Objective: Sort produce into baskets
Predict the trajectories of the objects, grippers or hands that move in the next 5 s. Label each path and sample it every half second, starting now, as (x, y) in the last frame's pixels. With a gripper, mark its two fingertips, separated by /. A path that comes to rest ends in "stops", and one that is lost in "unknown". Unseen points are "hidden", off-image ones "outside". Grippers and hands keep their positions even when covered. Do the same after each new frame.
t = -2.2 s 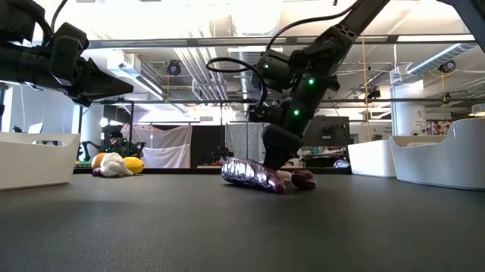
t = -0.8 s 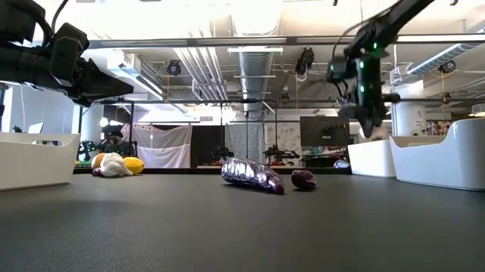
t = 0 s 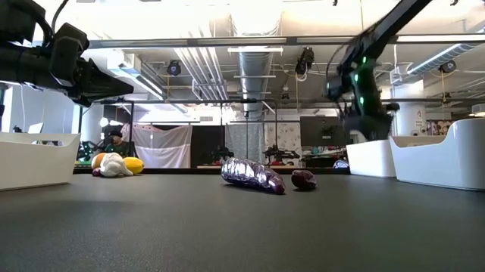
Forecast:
long shiny purple eggplant: (252, 175) (252, 175) (252, 175) (252, 175) (252, 175) (252, 175) (252, 175) (257, 175) (267, 175) (265, 175) (256, 175)
small purple eggplant: (304, 179) (304, 179) (304, 179) (304, 179) (304, 179) (304, 179) (304, 179) (318, 179) (339, 179) stops
left gripper: (133, 89)/(130, 88) (133, 89)/(130, 88) (128, 48)/(125, 47) (124, 7)/(120, 6) (149, 16)/(146, 15) (229, 69)/(226, 67) (247, 113)/(248, 110) (246, 159)/(255, 152) (247, 174)/(257, 169) (245, 173)/(255, 169) (235, 172)/(245, 169)
right gripper: (371, 149)/(384, 146) (336, 88)/(330, 79) (323, 66)/(322, 60) (310, 45)/(313, 42) (324, 60)/(324, 54) (318, 89)/(319, 82) (348, 105)/(333, 80) (358, 112)/(338, 84) (364, 121)/(341, 91) (369, 127)/(344, 97) (373, 134)/(347, 102)

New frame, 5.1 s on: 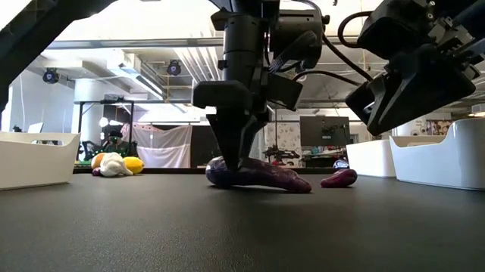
long shiny purple eggplant: (254, 175) (247, 175) (226, 165) (150, 122) (59, 104) hidden hidden hidden hidden hidden hidden
left gripper: (233, 172)/(243, 168) (225, 183)/(233, 177) (204, 181)/(212, 174) (129, 135)/(139, 130) (37, 113)/(40, 110) (0, 116)/(0, 111) (0, 136)/(0, 127) (56, 97)/(41, 92) (226, 81)/(206, 88) (323, 136)/(294, 138) (339, 163)/(314, 162)
right gripper: (374, 135)/(347, 103) (376, 137)/(348, 104) (377, 138)/(349, 105) (376, 139)/(349, 106) (365, 124)/(342, 94) (350, 117)/(334, 96) (332, 117)/(327, 109) (329, 116)/(326, 111) (364, 128)/(360, 123) (373, 122)/(369, 117) (371, 118)/(367, 114)

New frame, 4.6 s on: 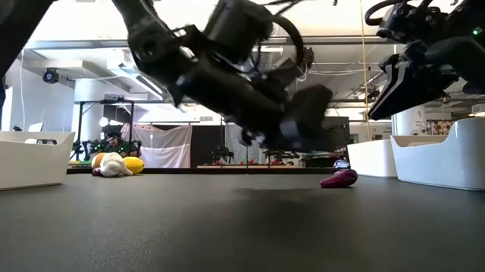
left gripper: (337, 150)/(307, 150) (339, 167)/(316, 165) (341, 184)/(326, 181) (219, 174)/(213, 171) (97, 165)/(100, 161) (5, 152)/(11, 148) (30, 126)/(23, 119) (151, 35)/(148, 32) (158, 66)/(150, 61) (117, 123)/(108, 112) (114, 156)/(102, 138)
right gripper: (373, 119)/(369, 115) (370, 118)/(366, 114) (368, 117)/(363, 113) (365, 116)/(361, 112) (363, 115)/(359, 111) (361, 115)/(358, 111) (361, 116)/(358, 113) (358, 119)/(355, 114) (360, 120)/(356, 116) stops

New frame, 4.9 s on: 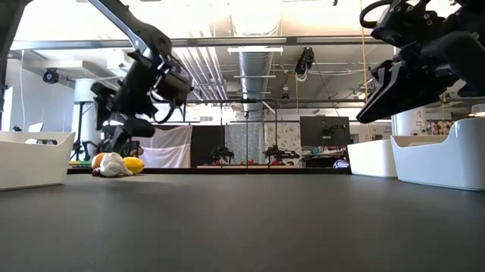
large white garlic bulb: (114, 165) (115, 165) (116, 165) (117, 156) (211, 164) (247, 166) (258, 167) (269, 150) (285, 121) hidden hidden
left gripper: (111, 153)/(100, 136) (121, 165)/(107, 148) (108, 177)/(102, 160) (108, 166)/(105, 152) (208, 180)/(194, 171) (240, 180)/(227, 175) (242, 185)/(232, 179) (233, 186)/(226, 181) (223, 184)/(216, 180) (223, 183)/(216, 179) (226, 182)/(219, 178)
right gripper: (361, 123)/(357, 119) (362, 123)/(357, 119) (362, 124)/(358, 119) (363, 126)/(358, 122) (358, 123)/(354, 119) (316, 161)/(313, 157) (279, 176)/(283, 168) (273, 164)/(280, 155) (287, 138)/(294, 128) (317, 138)/(327, 127) (350, 144)/(366, 134)

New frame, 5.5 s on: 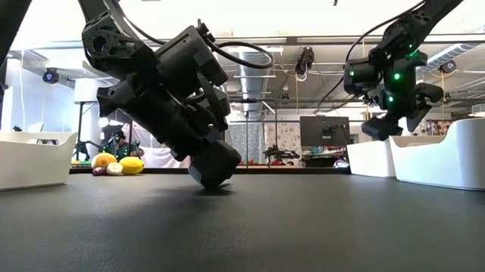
small white garlic bulb: (114, 169) (114, 169) (114, 169) (114, 169) (114, 169) (118, 169) (127, 169) (138, 169) (163, 169) (225, 171) (252, 173)
left gripper: (229, 181)/(221, 178) (191, 162)/(175, 160) (153, 143)/(129, 142) (139, 138)/(110, 138) (138, 146)/(108, 148) (134, 166)/(108, 165) (140, 176)/(119, 172) (147, 177)/(131, 172) (170, 178)/(157, 171) (235, 177)/(217, 172) (251, 184)/(237, 179)
right gripper: (383, 151)/(405, 140) (358, 136)/(368, 128) (332, 122)/(330, 115) (318, 130)/(313, 125) (311, 145)/(307, 141) (303, 137)/(300, 132) (304, 139)/(300, 134) (305, 142)/(302, 137) (307, 146)/(303, 141) (306, 146)/(303, 141) (300, 142)/(297, 138)

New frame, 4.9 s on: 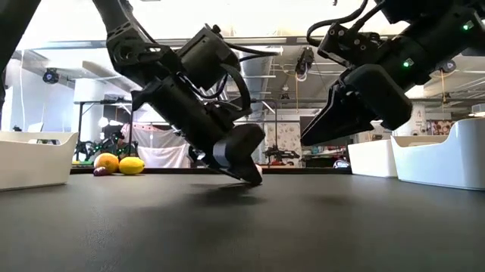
left gripper: (261, 184)/(244, 179) (227, 185)/(219, 180) (215, 185)/(210, 182) (211, 185)/(207, 182) (212, 184)/(208, 182) (211, 184)/(207, 181) (211, 184)/(206, 181) (218, 180)/(213, 177) outside outside outside
right gripper: (305, 146)/(301, 141) (279, 145)/(280, 141) (246, 171)/(259, 166) (254, 176)/(270, 171) (317, 135)/(330, 131) (369, 137)/(378, 134) (373, 156)/(388, 152) (354, 122)/(366, 120) (327, 96)/(333, 94) (298, 75)/(299, 72) (280, 53)/(277, 50)

